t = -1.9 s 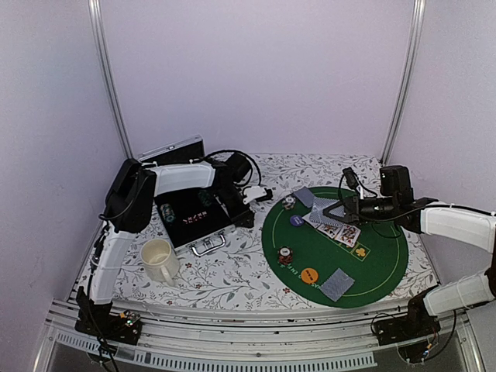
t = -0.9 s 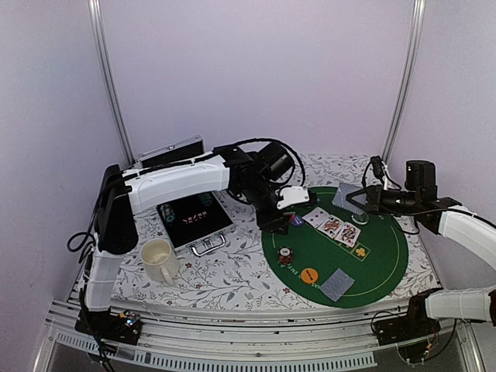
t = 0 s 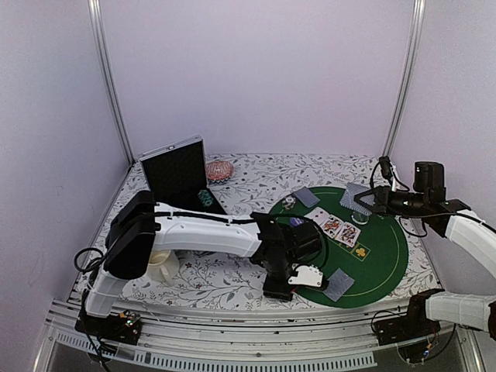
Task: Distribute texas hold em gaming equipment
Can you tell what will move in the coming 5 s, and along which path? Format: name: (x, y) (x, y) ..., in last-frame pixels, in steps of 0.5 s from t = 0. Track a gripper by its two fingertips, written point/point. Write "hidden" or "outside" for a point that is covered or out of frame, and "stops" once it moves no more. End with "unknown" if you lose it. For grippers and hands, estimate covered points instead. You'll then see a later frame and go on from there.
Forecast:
deck of blue-backed cards: (357, 198) (358, 201) (318, 216) (284, 227) (277, 229) (275, 229) (275, 227) (282, 226) (282, 226) (282, 226) (275, 226)
blue-backed playing card: (357, 198) (358, 200) (318, 215) (284, 227) (277, 228) (275, 228) (275, 226) (282, 226) (283, 225) stops
robot's left gripper: (291, 281)/(286, 302) (300, 252)/(292, 290) (281, 200)/(281, 246) (271, 204)/(272, 246) (270, 210)/(272, 242) (271, 213)/(272, 236) (268, 214)/(270, 234) (267, 214)/(268, 234) stops
robot's right gripper: (357, 198)/(358, 198) (357, 201)/(358, 201) (313, 217)/(314, 217) (273, 223)/(274, 223) (269, 223)/(270, 224) (268, 224)/(270, 225) (275, 218)/(281, 219) (283, 217)/(290, 217) (289, 212)/(294, 212) (297, 213)/(304, 215) (295, 222)/(296, 223)

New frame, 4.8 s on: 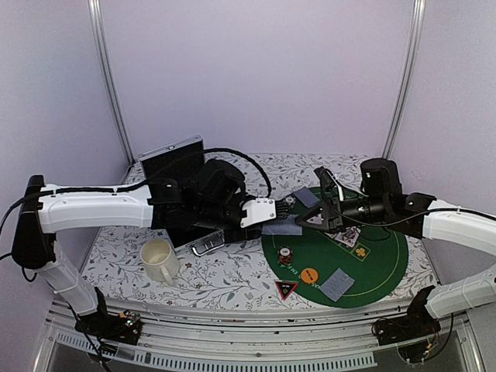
deck of blue-backed cards: (281, 226) (263, 226) (248, 214) (236, 215) (235, 218) (234, 220) stops
blue-backed playing card: (282, 225) (288, 215) (340, 188) (361, 261) (367, 253) (368, 248) stops
blue-backed playing card: hidden (263, 225) (248, 213) (236, 214) (235, 218) (234, 220) (233, 220) (232, 221) (232, 220) (232, 219) (235, 218)
robot's left gripper: (265, 215)/(266, 233) (259, 217)/(261, 235) (243, 210)/(247, 228) (231, 213)/(234, 232) (231, 213)/(234, 233) (230, 216)/(233, 236) (230, 216)/(232, 236) (228, 216)/(231, 237) (227, 213)/(231, 233) stops
robot's right gripper: (297, 221)/(299, 222) (301, 208)/(301, 208) (349, 182)/(349, 182) (365, 258)/(365, 258) (372, 248)/(372, 248) (371, 240)/(371, 240) (371, 241)/(375, 232) (335, 166)/(355, 143) (254, 193)/(269, 184) (237, 213)/(251, 206) (243, 213)/(256, 208)

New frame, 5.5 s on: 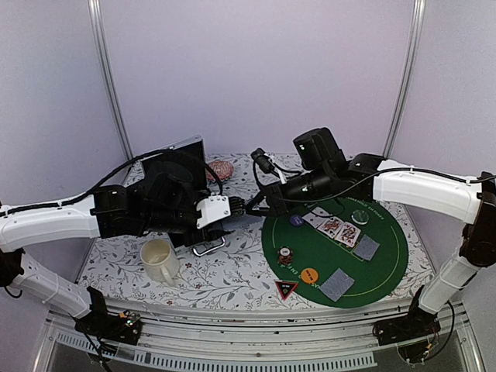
deck of blue-backed cards: (230, 220) (230, 220) (230, 220) (230, 220) (230, 219) (229, 219) (229, 217) (229, 218) (229, 228) (231, 251) (234, 266)
blue-backed playing card: (241, 215) (243, 215) (266, 189) (347, 202) (385, 271) (387, 262) (384, 259) stops
robot's left gripper: (226, 212)/(230, 232) (226, 212)/(229, 232) (226, 212)/(229, 232) (226, 213)/(230, 233) (227, 213)/(230, 233) (226, 212)/(230, 233) (225, 210)/(229, 231) (225, 212)/(228, 232) (226, 219)/(229, 239) (226, 260)/(229, 277) (228, 271)/(233, 289)
robot's right gripper: (247, 209)/(252, 207) (252, 208)/(252, 208) (273, 187)/(273, 187) (350, 190)/(350, 190) (389, 266)/(389, 266) (390, 252)/(390, 252) (388, 250)/(388, 250) (387, 254)/(389, 248) (389, 247)/(397, 224) (373, 197)/(388, 169) (351, 198)/(366, 166)

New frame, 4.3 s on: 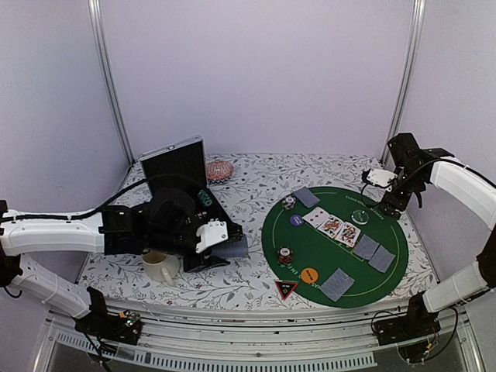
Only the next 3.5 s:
deck of blue-backed cards: (229, 246) (233, 261) (236, 276) stops
robot's left gripper: (227, 246)/(230, 264) (224, 274)/(228, 290) (225, 269)/(232, 298) (220, 218)/(232, 252) (96, 164)/(126, 159) (105, 209)/(132, 204) (108, 194)/(134, 191) (108, 193)/(135, 190)
robot's right gripper: (385, 213)/(398, 187) (353, 189)/(368, 157) (354, 198)/(369, 165) (352, 166)/(375, 142) (375, 181)/(400, 176) (381, 199)/(405, 198) (377, 193)/(400, 190) (377, 193)/(400, 190)

